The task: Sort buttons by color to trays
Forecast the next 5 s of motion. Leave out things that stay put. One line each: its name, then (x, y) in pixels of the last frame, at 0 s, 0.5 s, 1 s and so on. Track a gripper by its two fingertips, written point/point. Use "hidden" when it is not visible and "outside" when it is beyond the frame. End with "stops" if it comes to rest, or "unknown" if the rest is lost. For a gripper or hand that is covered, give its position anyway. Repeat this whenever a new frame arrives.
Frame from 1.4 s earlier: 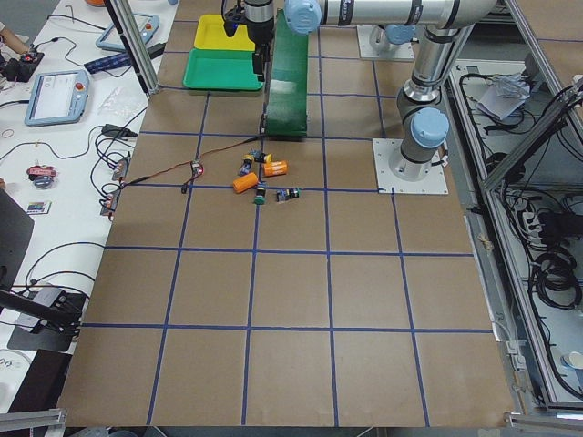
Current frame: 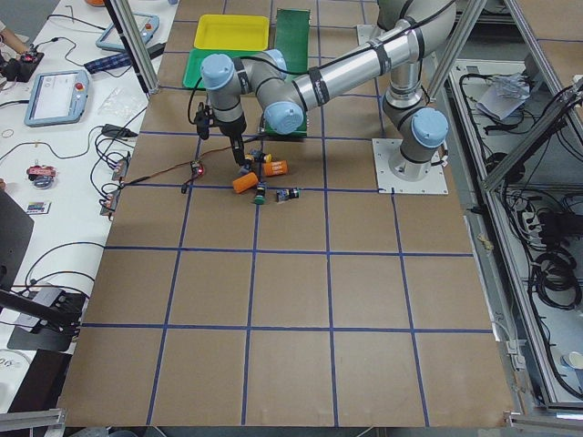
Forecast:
plain orange cylinder: (245, 182) (245, 182) (246, 181) (246, 181) (248, 169) (254, 137) (263, 119) (274, 113) (286, 108) (287, 104) (288, 101)
robot's left gripper: (243, 164)/(240, 143) (245, 186)/(236, 167) (243, 193)/(234, 176) (245, 195)/(237, 179) (244, 185)/(238, 175) (256, 151)/(247, 144) (273, 113)/(262, 111) (287, 104)/(275, 105) (295, 110)/(283, 111) (293, 113)/(275, 112) (293, 113)/(274, 106)

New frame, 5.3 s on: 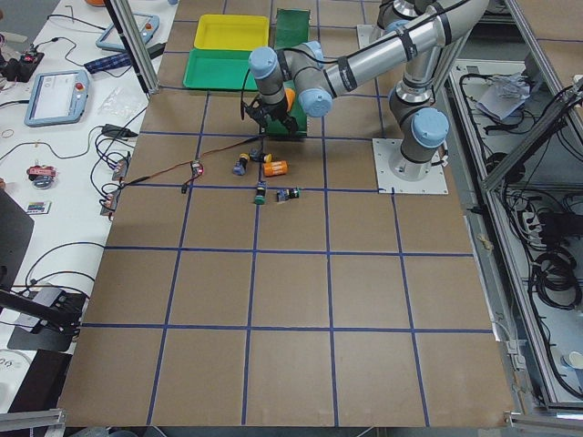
plain orange cylinder: (288, 98) (288, 94) (288, 90) (288, 87) (288, 84) (288, 81) (289, 78) (289, 76) hidden hidden hidden
orange cylinder with white print: (275, 168) (275, 168) (275, 168) (275, 168) (276, 164) (279, 148) (281, 132) (285, 119) (290, 112) (291, 108) (290, 107)
robot's left gripper: (292, 137)/(276, 123) (282, 169)/(275, 149) (277, 180)/(275, 161) (277, 178)/(275, 159) (284, 176)/(280, 162) (279, 170)/(275, 161) (288, 143)/(278, 137) (295, 111)/(283, 111) (296, 101)/(285, 103) (293, 107)/(280, 108) (282, 118)/(260, 113)

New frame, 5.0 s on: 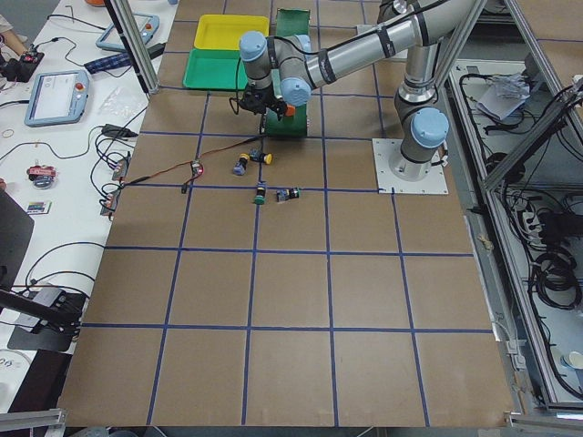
plain orange cylinder: hidden hidden hidden (291, 54) (291, 51) (291, 50) hidden hidden hidden hidden (292, 34)
orange cylinder with white print: (290, 106) (289, 101) (289, 96) (289, 91) (289, 88) (289, 86) (289, 83) (290, 81) hidden hidden hidden
yellow push button: (241, 164) (241, 164) (241, 164) (241, 164) (240, 163) (242, 152) (260, 126) (277, 102) (280, 104) (283, 106) (285, 107)
robot's left gripper: (279, 119)/(257, 114) (248, 144)/(227, 135) (244, 169)/(224, 159) (248, 173)/(231, 165) (244, 172)/(238, 168) (235, 163)/(231, 158) (256, 130)/(256, 123) (269, 109)/(271, 103) (276, 109)/(277, 103) (281, 113)/(282, 107) (278, 116)/(280, 102)

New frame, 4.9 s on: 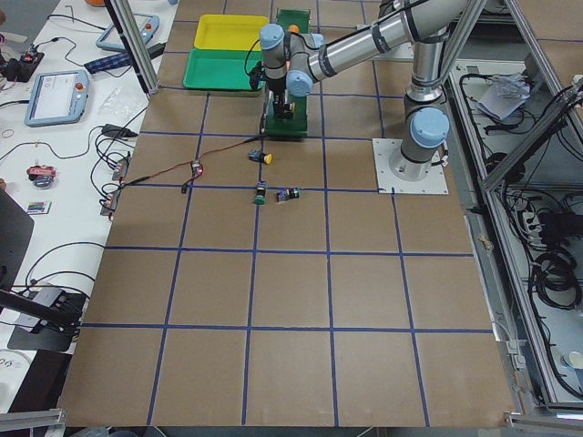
plain orange cylinder: (292, 35) (292, 32) (292, 30) (292, 27) (292, 24) (292, 22) (293, 19) (293, 17) (293, 14) (293, 12) (293, 10)
yellow push button: (285, 107) hidden hidden hidden hidden (286, 90) hidden hidden hidden hidden hidden
yellow push button: (261, 157) (261, 157) (261, 157) (261, 157) (261, 157) (260, 154) (262, 145) (271, 131) (280, 117) (286, 108) hidden
robot's left gripper: (281, 117)/(283, 104) (268, 106)/(269, 88) (251, 132)/(253, 111) (248, 153)/(254, 133) (253, 168)/(259, 151) (253, 164)/(256, 156) (256, 149)/(258, 141) (274, 122)/(276, 114) (281, 116)/(282, 107) (274, 116)/(276, 99) (258, 151)/(266, 131)

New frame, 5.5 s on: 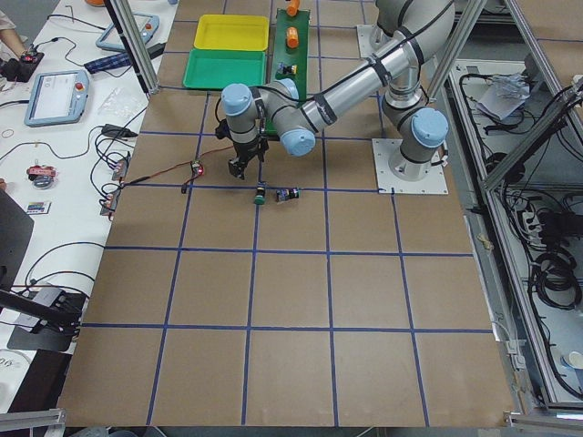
orange cylinder with white print: (292, 37) (292, 34) (292, 32) (293, 29) (293, 26) (293, 24) (293, 21) (294, 18) (294, 16) (294, 13) (294, 11)
yellow push button: (287, 69) (287, 66) (288, 63) (288, 60) (288, 57) hidden hidden hidden hidden hidden (247, 28)
yellow push button: hidden hidden hidden (287, 88) (287, 85) hidden hidden hidden hidden hidden (289, 65)
green push button: (260, 193) (260, 193) (261, 193) (261, 191) (254, 175) (267, 144) (276, 124) (280, 116) (284, 108) (286, 102) (286, 98)
robot's left gripper: (244, 178)/(261, 162) (249, 187)/(269, 175) (253, 193)/(273, 181) (256, 193)/(268, 186) (247, 177)/(254, 173) (259, 143)/(261, 136) (277, 122)/(275, 116) (283, 114)/(281, 108) (276, 116)/(276, 100) (269, 148)/(269, 129) (277, 180)/(273, 162)
robot's right gripper: (288, 2)/outside (291, 11)/outside (292, 21)/(297, 9) (286, 33)/(292, 21) (283, 46)/(288, 34) (282, 53)/(287, 41) (282, 56)/(286, 46) (280, 47)/(282, 42) (268, 21)/(270, 16) (251, 22)/(252, 18) (247, 28)/(248, 22)

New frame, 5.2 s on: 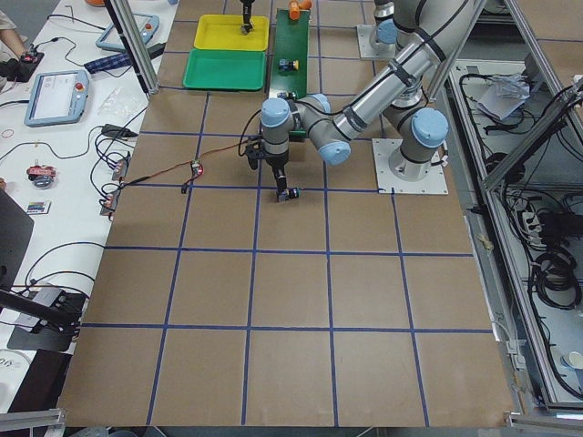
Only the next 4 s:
orange cylinder with white print: (294, 10) (295, 8) (295, 6) hidden hidden hidden hidden (281, 4) hidden
yellow push button: (289, 65) (289, 62) (289, 60) hidden hidden hidden hidden hidden (246, 36)
green push button: (286, 96) (287, 93) (287, 90) (287, 87) (288, 84) hidden hidden hidden (289, 70)
dark green push button: (288, 194) (287, 192) (286, 183) (280, 157) (275, 131) (277, 119) (282, 114) (285, 111) (284, 109)
robot's left gripper: (281, 192)/(276, 173) (286, 200)/(280, 182) (284, 194)/(282, 187) (271, 164)/(269, 157) (268, 136)/(268, 129) (275, 118)/(275, 112) (280, 114)/(280, 107) (282, 113)/(281, 96) (280, 98)/(279, 80)
robot's right gripper: (247, 29)/(248, 20) (251, 23)/(253, 10) (267, 31)/(270, 17) (277, 48)/(281, 35) (281, 55)/(284, 42) (282, 59)/(285, 48) (279, 52)/(281, 46) (262, 32)/(264, 26) (246, 34)/(248, 29)

